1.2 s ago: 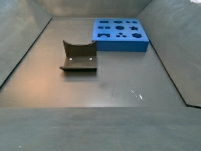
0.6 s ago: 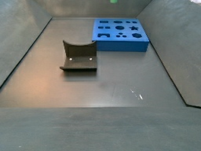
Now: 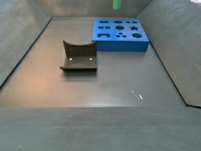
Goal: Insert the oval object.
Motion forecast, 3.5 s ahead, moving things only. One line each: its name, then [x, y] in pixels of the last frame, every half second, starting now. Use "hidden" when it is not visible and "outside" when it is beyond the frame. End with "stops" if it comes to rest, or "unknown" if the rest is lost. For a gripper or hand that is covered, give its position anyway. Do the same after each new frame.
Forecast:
green oval peg: [117, 4] [117, 6] [117, 8] [118, 10] [119, 10] stops

